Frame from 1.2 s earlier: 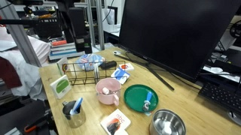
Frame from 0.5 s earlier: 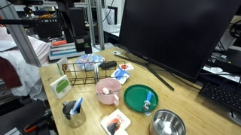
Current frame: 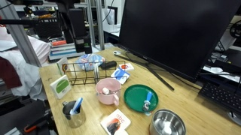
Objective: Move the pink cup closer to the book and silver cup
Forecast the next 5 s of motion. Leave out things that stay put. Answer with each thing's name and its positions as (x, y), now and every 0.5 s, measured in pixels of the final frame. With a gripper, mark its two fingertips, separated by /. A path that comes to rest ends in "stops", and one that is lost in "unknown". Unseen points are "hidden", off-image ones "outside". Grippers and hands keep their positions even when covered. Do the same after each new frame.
gripper: (82, 51)/(71, 43) (80, 67)/(73, 56) (80, 67)/(73, 56) (96, 81)/(91, 68) (106, 91)/(106, 76) (102, 93)/(108, 78) (106, 104)/(117, 89) (106, 103)/(118, 89) (110, 107)/(124, 95) (114, 106)/(127, 96) (110, 105)/(124, 97)

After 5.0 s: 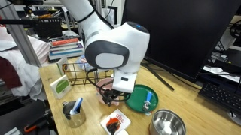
pink cup with a spoon inside: (108, 91) (109, 91) (109, 91) (108, 90) (104, 85) (98, 82) (95, 82) (92, 87) (86, 89) (84, 92) (83, 92)
gripper: (110, 105)/(124, 97) (111, 104)/(121, 99) (114, 103)/(117, 102) (115, 102)/(116, 101) (114, 95)/(115, 93) (112, 87)/(112, 85) (109, 82)/(109, 81) (108, 83)/(107, 82) (101, 85)/(100, 84) (99, 87)/(97, 86) (101, 87)/(95, 81)

